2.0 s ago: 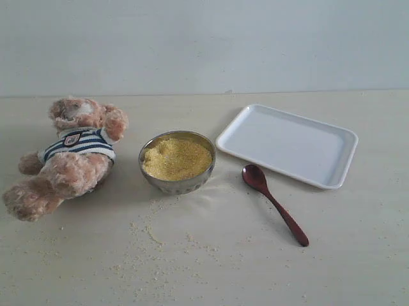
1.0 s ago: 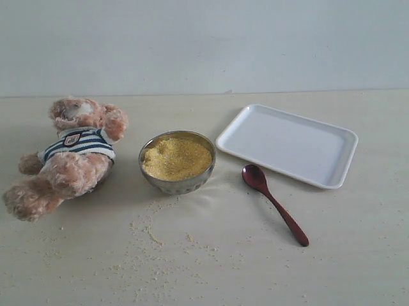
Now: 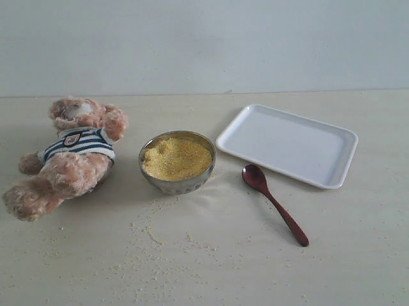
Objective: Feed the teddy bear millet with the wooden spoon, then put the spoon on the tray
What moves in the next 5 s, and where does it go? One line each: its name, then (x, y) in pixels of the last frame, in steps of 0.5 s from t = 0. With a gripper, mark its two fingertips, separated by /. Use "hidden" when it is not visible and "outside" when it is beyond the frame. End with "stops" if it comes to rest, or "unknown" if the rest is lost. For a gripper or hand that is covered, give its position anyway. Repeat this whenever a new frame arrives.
teddy bear in striped shirt: (68, 158) (68, 158) (68, 158) (73, 156) (82, 152) (72, 138) (54, 140) (40, 201) (47, 229) (49, 232) (53, 232)
robot's left gripper: outside outside (31, 159)/(70, 143) (79, 166)/(109, 149) (85, 172)/(114, 155) (119, 168)/(131, 157) (87, 147)/(94, 141) (56, 222)/(64, 214) (57, 244)/(66, 236) (53, 250)/(63, 242) (64, 250)/(72, 244)

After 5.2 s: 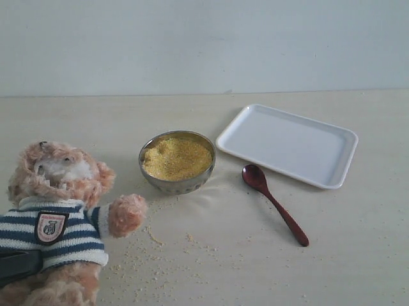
robot's right gripper: outside outside (321, 172)/(336, 166) (277, 200)/(300, 187) (272, 214)/(299, 198) (275, 228)/(301, 211) (276, 226)/(300, 211) (272, 230)/(296, 216) (267, 228)/(291, 215) (275, 229)/(287, 222) (275, 248)/(299, 233)

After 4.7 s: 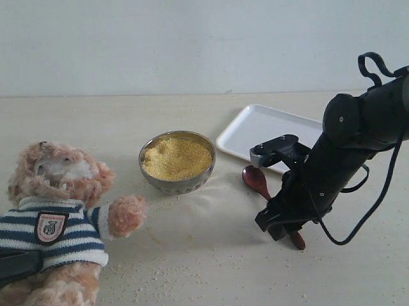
dark red wooden spoon: (272, 204) (272, 204) (271, 202) (276, 166) (248, 140) (230, 139) (217, 151) (204, 160) (191, 162) (194, 169) (201, 164)
robot's right gripper: (274, 241)/(296, 228) (278, 251)/(304, 237) (286, 245)/(295, 240) (304, 193)/(311, 186) (291, 142)/(295, 131) (254, 146)/(255, 135) (253, 155)/(253, 144) (236, 174)/(237, 163) (218, 176)/(220, 166) (219, 187)/(223, 177) (229, 182)/(233, 173)

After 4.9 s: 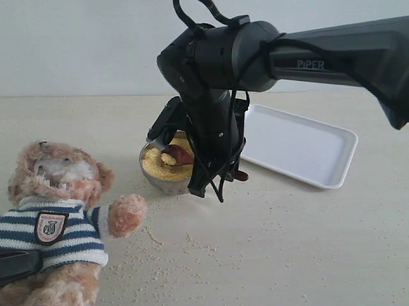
dark red wooden spoon: (201, 164) (193, 162) (162, 151) (131, 141) (117, 144) (121, 161) (121, 172) (101, 170) (91, 168) hidden hidden
robot's right gripper: (228, 182)/(232, 173) (232, 181)/(237, 172) (220, 173)/(227, 166) (170, 169)/(177, 160) (155, 159)/(164, 149) (171, 207)/(179, 195) (165, 201)/(172, 187) (137, 197)/(143, 184) (137, 188)/(140, 174) (154, 180)/(155, 166) (154, 169)/(153, 155)

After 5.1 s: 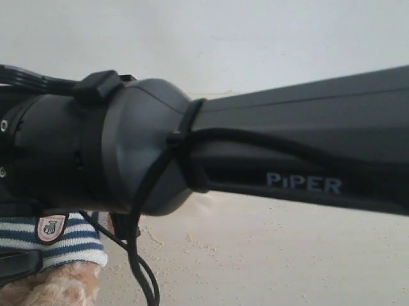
dark red wooden spoon: hidden hidden (174, 105) (199, 120) (240, 134) (268, 138) (236, 133) (224, 145) (214, 162) (210, 167) (210, 169)
robot's right gripper: (153, 167)/(153, 153) (151, 157)/(151, 143) (208, 128)/(214, 116) (228, 136)/(234, 125) (286, 175)/(292, 164) (299, 157)/(303, 146) (261, 146)/(263, 135) (256, 146)/(256, 135) (248, 170)/(248, 159) (238, 175)/(238, 164) (243, 179)/(242, 168)

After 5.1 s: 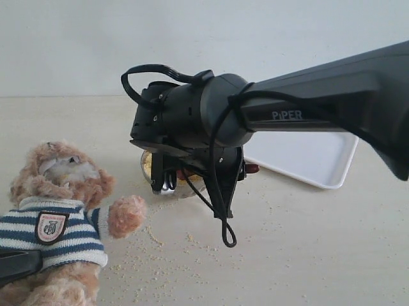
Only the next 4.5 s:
dark red wooden spoon: (210, 170) (195, 163) (206, 158) (197, 153) (160, 150) (135, 158) (116, 173) hidden hidden hidden
robot's right gripper: (241, 179)/(241, 168) (223, 176)/(224, 165) (239, 177)/(241, 167) (232, 166)/(236, 157) (199, 165)/(205, 155) (163, 194)/(169, 182) (155, 198)/(160, 184) (146, 183)/(147, 169) (160, 168)/(160, 155) (151, 170)/(152, 156)

